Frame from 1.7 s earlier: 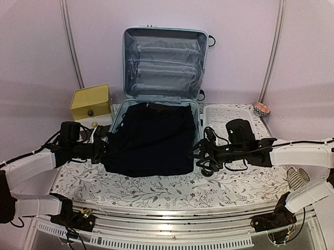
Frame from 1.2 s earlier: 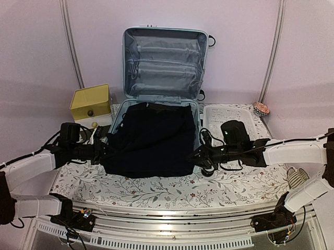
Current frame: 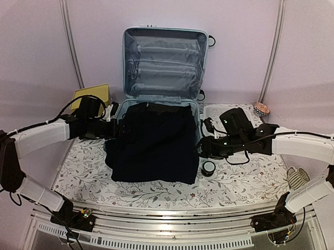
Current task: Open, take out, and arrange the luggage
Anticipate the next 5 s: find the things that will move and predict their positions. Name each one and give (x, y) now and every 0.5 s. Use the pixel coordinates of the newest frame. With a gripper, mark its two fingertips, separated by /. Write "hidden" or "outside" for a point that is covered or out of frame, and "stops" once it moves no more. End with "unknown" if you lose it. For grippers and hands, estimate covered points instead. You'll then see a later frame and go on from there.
robot's left gripper: (122, 133)/(132, 131) (130, 132)/(139, 131) (136, 129)/(139, 128) (119, 113)/(120, 113) (120, 123)/(121, 122) (105, 124)/(118, 120) (110, 154)/(120, 151) (108, 168)/(118, 164) (108, 169)/(117, 168) (112, 166)/(121, 166) (116, 162)/(121, 164)
robot's right gripper: (192, 152)/(201, 153) (193, 146)/(202, 147) (192, 146)/(201, 147) (193, 145)/(202, 146) (195, 133)/(208, 138) (189, 127)/(200, 132) (187, 124)/(198, 129) stops

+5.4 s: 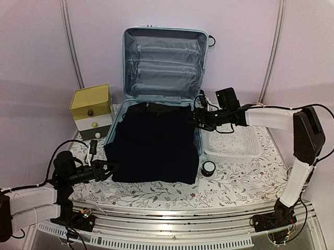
dark navy garment: (154, 147) (154, 147) (160, 143) (186, 134) (218, 126) (231, 121) (235, 120) (239, 114) (241, 111) (244, 115) (242, 130)
white plastic basket: (231, 133) (231, 133) (231, 133) (231, 133) (231, 133) (233, 133) (236, 134) stops
robot's left gripper: (116, 164)/(119, 165) (120, 167)/(120, 167) (123, 159)/(123, 158) (152, 147)/(152, 147) (189, 130)/(189, 130) (200, 131)/(200, 130) (211, 139)/(212, 138) (216, 133)/(217, 133) (220, 132)/(220, 132) (225, 135)/(225, 135) (217, 142)/(219, 141)
robot's right gripper: (185, 121)/(195, 125) (185, 123)/(186, 123) (187, 113)/(188, 113) (215, 102)/(216, 103) (246, 93)/(247, 94) (253, 91)/(254, 92) (255, 92)/(256, 93) (258, 86)/(259, 86) (261, 77)/(262, 78) (264, 82)/(266, 83) (254, 96)/(260, 98)

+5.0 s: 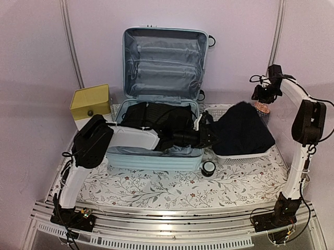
dark navy garment: (242, 132) (238, 132) (237, 132) (236, 132) (237, 132) (238, 132) (239, 132) (241, 133) (244, 136) (244, 139) (241, 140)
white plastic basket: (238, 134) (236, 134) (236, 134) (234, 134) (234, 134) (236, 134) (237, 135) (239, 136) (243, 139) (243, 141) (239, 142)
robot's left gripper: (216, 142)/(219, 140) (201, 123)/(212, 122) (145, 113)/(159, 114) (133, 119)/(151, 119) (125, 125)/(141, 124) (123, 124)/(139, 122) stops
robot's right gripper: (253, 97)/(260, 100) (249, 91)/(257, 93) (232, 132)/(232, 132) (223, 144)/(223, 144) (241, 141)/(242, 141) (245, 146)/(245, 146) (253, 146)/(254, 146) (233, 143)/(233, 143) (243, 146)/(244, 146) (221, 144)/(222, 144) (245, 141)/(246, 141)

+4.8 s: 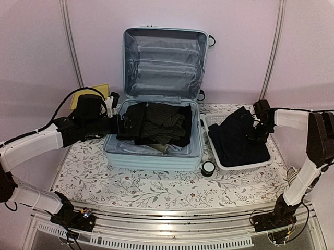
black flat pouch: (133, 121) (133, 121) (133, 121) (133, 121) (133, 121) (128, 122) (125, 103) (157, 105) (181, 112) (182, 113) (190, 114)
robot's left gripper: (121, 123)/(138, 122) (121, 123)/(137, 123) (129, 122)/(145, 125) (132, 115)/(149, 120) (130, 122)/(145, 127) (128, 127)/(135, 129) (126, 101)/(128, 101) (152, 106)/(152, 106) (177, 114)/(178, 115) (182, 115)/(184, 116) (183, 117)/(190, 122)
robot's right gripper: (248, 141)/(249, 141) (235, 130)/(237, 130) (224, 122)/(229, 123) (218, 122)/(222, 123) (217, 123)/(222, 124) (217, 122)/(222, 123) (215, 124)/(220, 125) (190, 119)/(197, 122) (181, 104)/(190, 113) (182, 103)/(192, 112) (189, 109)/(192, 112)

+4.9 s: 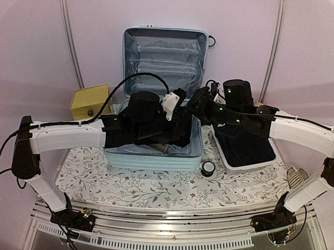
black flat pouch: (183, 114) (213, 115) (232, 117) (245, 115) (252, 116) (243, 129) (244, 131) (241, 134) (236, 138) stops
robot's left gripper: (184, 117)/(187, 120) (178, 113)/(192, 123) (159, 104)/(171, 110) (148, 103)/(160, 109) (145, 107)/(158, 112) (145, 107)/(157, 113) (145, 109)/(158, 115) (145, 109)/(158, 115) (145, 109)/(158, 115) (144, 109)/(158, 115) (141, 114)/(155, 118)
robot's right gripper: (187, 107)/(191, 111) (208, 109)/(209, 109) (241, 117)/(242, 118) (251, 112)/(251, 112) (259, 111)/(260, 111) (239, 125)/(244, 126) (245, 130)/(248, 130) (247, 128)/(248, 128) (238, 139)/(243, 140) (246, 120)/(256, 121) (230, 138)/(230, 139)

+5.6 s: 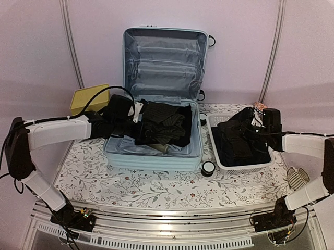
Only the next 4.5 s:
dark pinstriped garment: (162, 123) (162, 123) (162, 123) (162, 123) (162, 123) (162, 123) (162, 123) (162, 123) (162, 122) (158, 116)
robot's left gripper: (138, 127)/(156, 133) (157, 115)/(175, 123) (148, 123)/(167, 129) (122, 125)/(138, 124) (125, 120)/(134, 117) (137, 118)/(144, 115) (141, 114)/(147, 111) (146, 112)/(150, 108) (149, 108)/(150, 108) (147, 98)/(147, 98)
robot's right gripper: (232, 128)/(233, 130) (233, 126)/(239, 129) (233, 121)/(246, 127) (233, 102)/(245, 109) (187, 102)/(201, 109) (173, 105)/(187, 112) (173, 112)/(186, 120) (175, 116)/(188, 124) (184, 116)/(197, 124) (185, 114)/(197, 119)

